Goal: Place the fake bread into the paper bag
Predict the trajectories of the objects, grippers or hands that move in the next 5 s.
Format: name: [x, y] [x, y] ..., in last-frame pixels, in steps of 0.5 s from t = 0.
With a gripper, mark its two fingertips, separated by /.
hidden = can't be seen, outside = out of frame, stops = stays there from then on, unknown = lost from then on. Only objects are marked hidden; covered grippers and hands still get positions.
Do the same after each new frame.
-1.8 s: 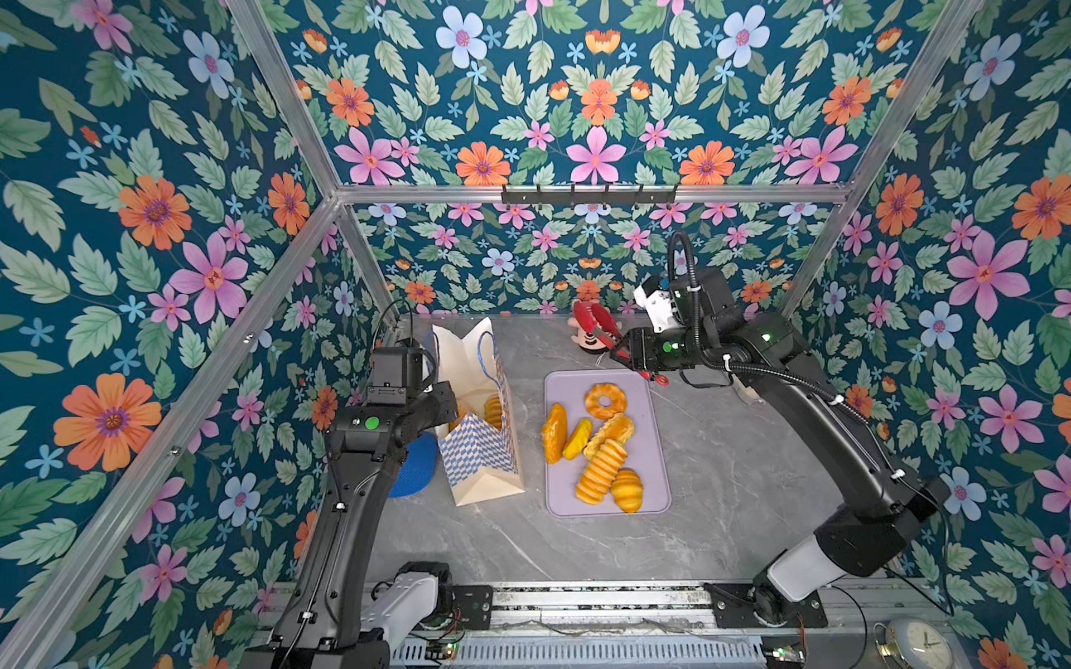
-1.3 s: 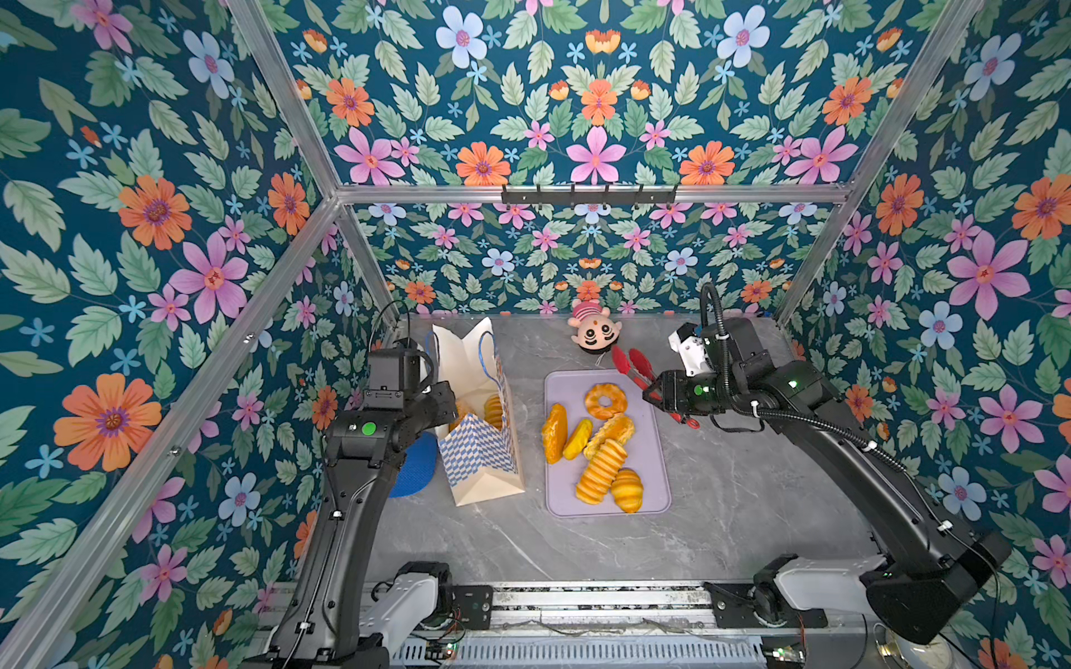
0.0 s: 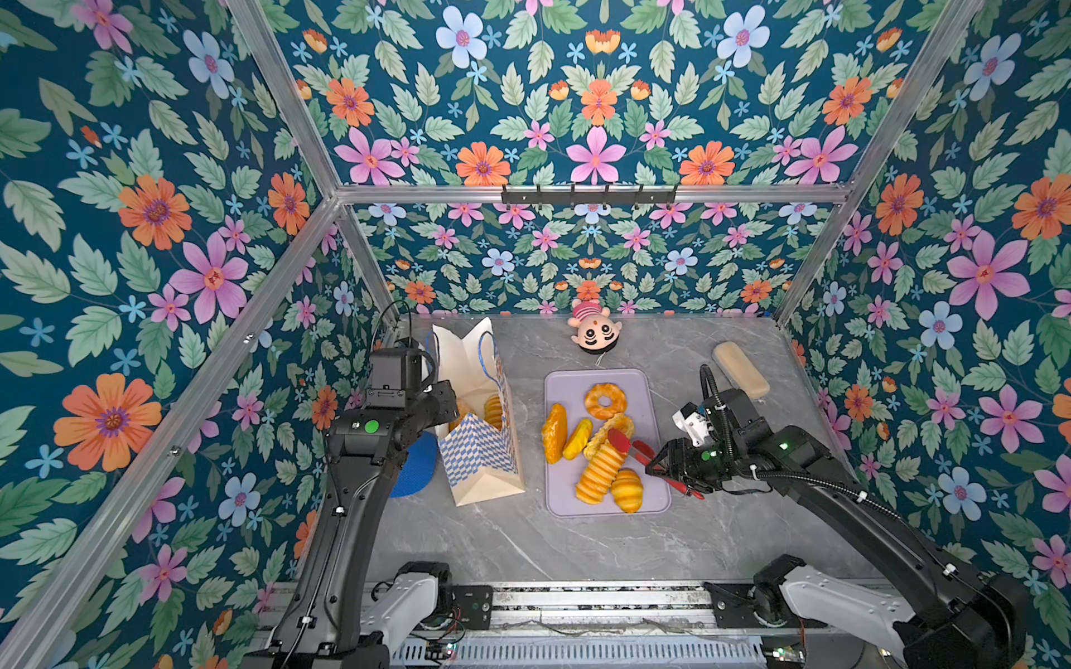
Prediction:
long ridged bread: [601, 472] [601, 472] [600, 472] [600, 467] [601, 455] [604, 438] [600, 406] [582, 361] [557, 314] [529, 287] [483, 289]
red tongs: [651, 462] [643, 464] [638, 463] [639, 460] [645, 455] [650, 440] [652, 415] [643, 375] [624, 332] [595, 303] [550, 297]
robot's right gripper: [646, 471]/[665, 479] [639, 474]/[659, 483] [632, 472]/[651, 479] [636, 470]/[650, 476] [642, 465]/[656, 470] [648, 451]/[660, 455] [651, 426]/[662, 429] [641, 384]/[651, 387] [624, 340]/[632, 344] [600, 311]/[607, 316] [549, 304]/[556, 308]

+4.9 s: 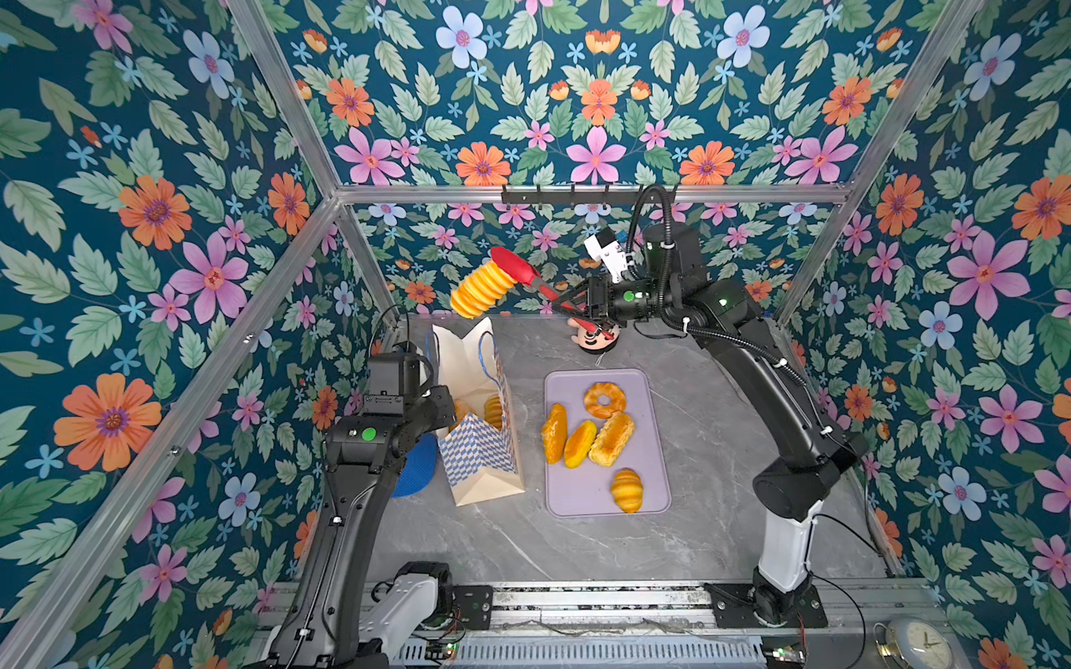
long ridged bread: [484, 286] [481, 309] [478, 335] [475, 364] [471, 392] stops
red tongs: [551, 294] [543, 311] [539, 320] [536, 323] [533, 326] [557, 318] [600, 340] [635, 376] [647, 403] [657, 429] [660, 442]
robot's right gripper: [554, 304]/[561, 308] [545, 322]/[554, 324] [540, 336]/[549, 336] [536, 347]/[550, 345] [532, 343]/[550, 340] [556, 331]/[574, 329] [596, 351]/[614, 352] [630, 386]/[647, 390] [651, 415]/[667, 422] [654, 442]/[669, 451] [653, 450]/[668, 460]

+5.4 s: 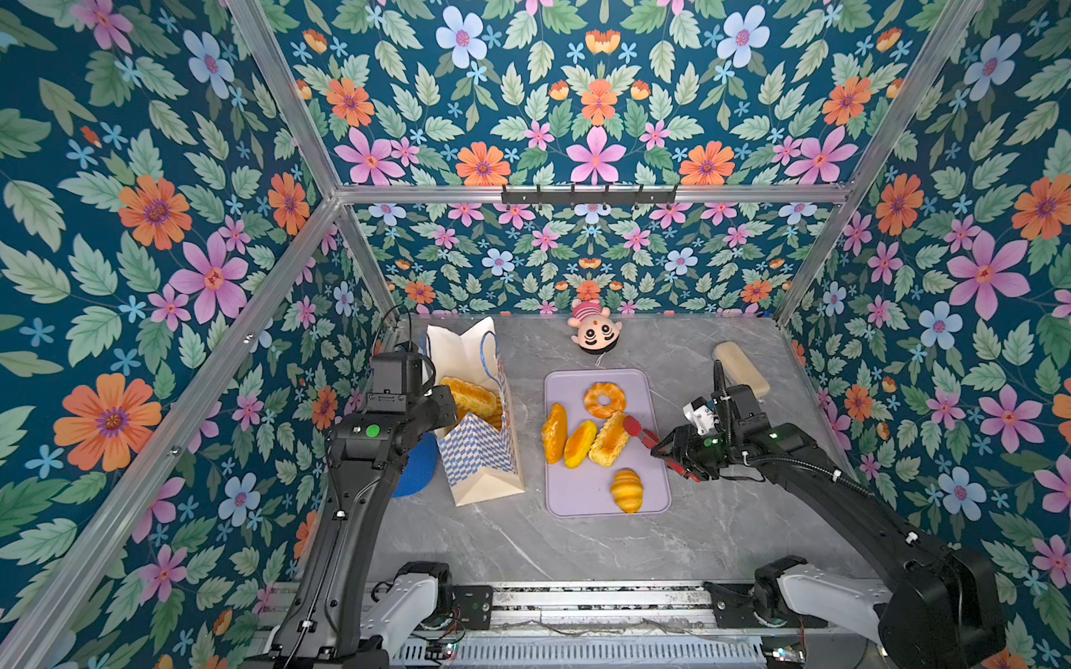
rectangular golden pastry: [611, 438] [611, 438] [609, 435] [613, 423] [612, 404] [599, 364] [586, 323] [559, 291] [507, 269] [462, 288] [467, 322]
red tongs: [658, 445] [653, 445] [654, 443] [659, 436] [661, 422] [655, 387] [648, 351] [623, 319] [574, 293] [525, 303] [525, 326]
robot's right gripper: [652, 453]/[666, 464] [646, 451]/[659, 462] [648, 450]/[658, 458] [656, 446]/[664, 452] [663, 436]/[670, 441] [664, 410]/[670, 415] [650, 361]/[655, 365] [626, 329]/[630, 334] [576, 303]/[581, 307] [530, 313]/[535, 316] [533, 339]/[539, 340]

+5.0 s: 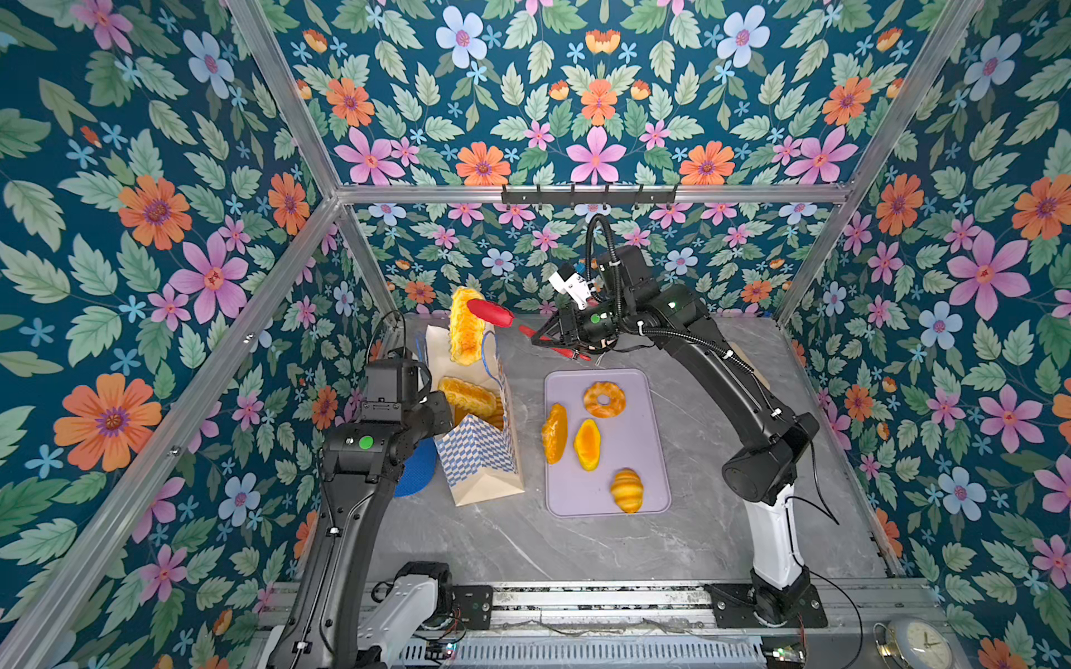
rectangular golden pastry: [467, 324] [467, 334] [472, 340] [494, 394] [499, 405] stops
red tongs: [525, 328] [525, 336] [529, 338] [532, 329] [564, 326] [611, 346] [630, 380] [646, 410] [636, 407] stops
robot's right gripper: [533, 339]/[539, 341] [533, 347]/[540, 348] [530, 347]/[541, 348] [530, 341]/[542, 342] [560, 330]/[574, 332] [607, 359]/[622, 362] [628, 402]/[644, 405] [634, 419]/[652, 422] [630, 416]/[649, 418] stops

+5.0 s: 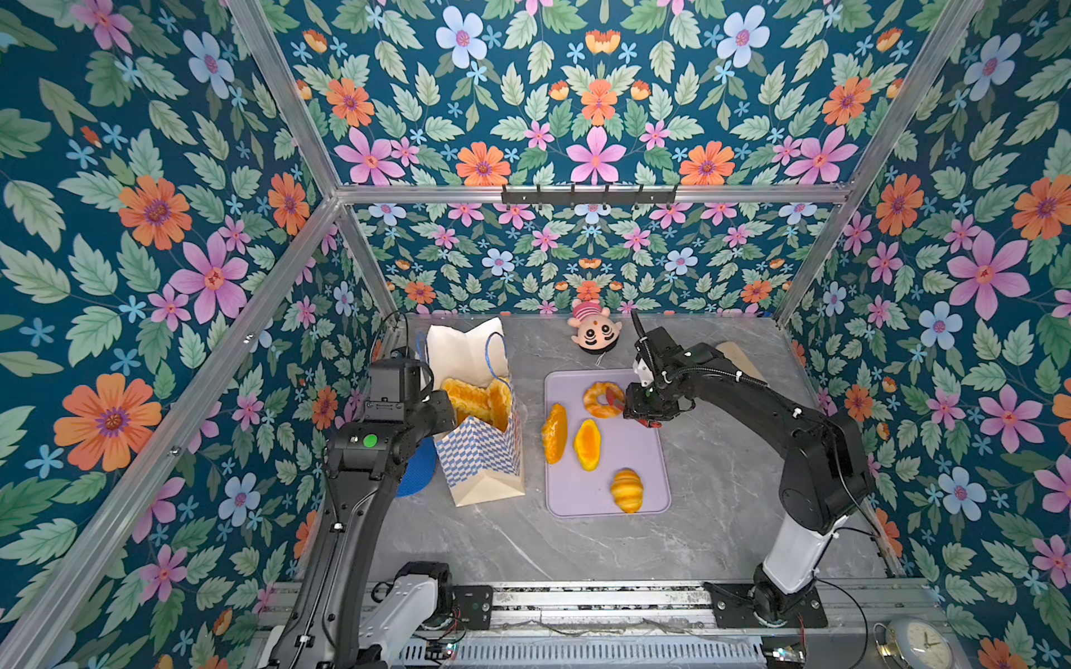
ring-shaped bread: [604, 400] [604, 398] [608, 396] [610, 400] [611, 401] [613, 397] [615, 387] [607, 362] [580, 323] [543, 289] [506, 279]
red tongs: [629, 406] [634, 406] [637, 406] [636, 410] [635, 411] [638, 410] [645, 402] [644, 383] [626, 352] [597, 320] [560, 307]
robot's right gripper: [626, 415]/[644, 416] [632, 417]/[646, 418] [638, 416]/[651, 416] [634, 421]/[651, 422] [630, 421]/[648, 422] [636, 420]/[650, 420] [645, 411]/[658, 411] [645, 391]/[658, 392] [630, 360]/[641, 362] [600, 332]/[610, 333] [558, 310]/[568, 311]

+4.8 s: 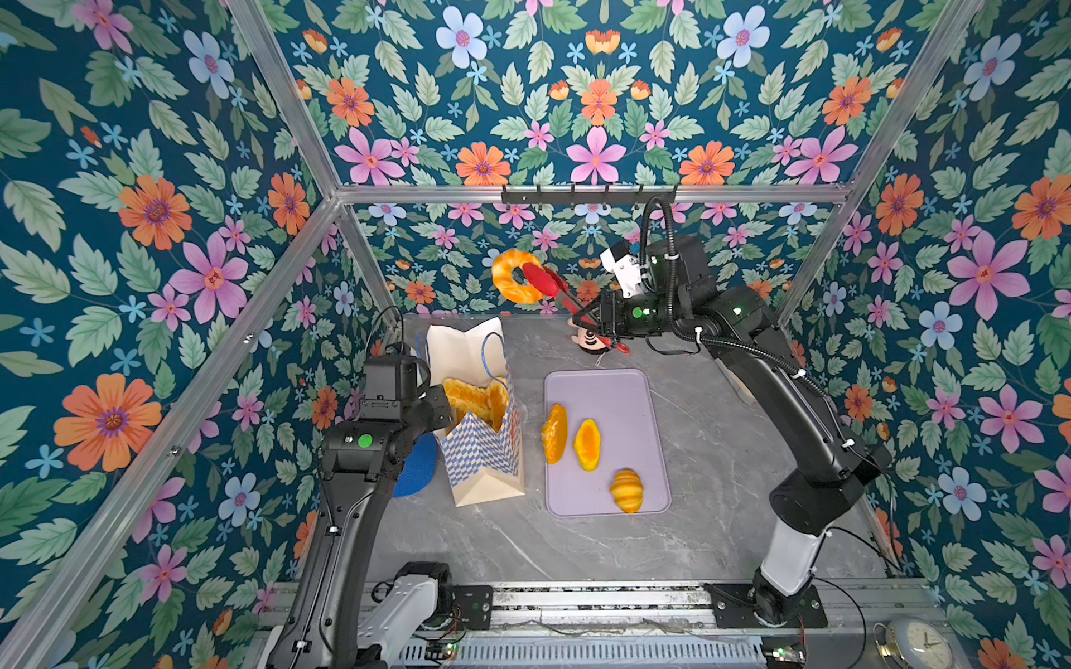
ring-shaped bread: [519, 276] [488, 284] [469, 311] hidden hidden hidden hidden hidden hidden hidden hidden
red tongs: [572, 306] [542, 309] [525, 328] [528, 332] [530, 336] [532, 340] [576, 331] [621, 366] [627, 410] [624, 434] [618, 441]
robot's right gripper: [575, 318]/[585, 319] [544, 315]/[553, 316] [529, 339]/[539, 339] [539, 355]/[549, 353] [534, 358]/[547, 353] [534, 355]/[549, 350] [575, 337]/[591, 336] [617, 377]/[634, 378] [625, 426]/[642, 428] [618, 444]/[634, 447] [609, 453]/[628, 456]

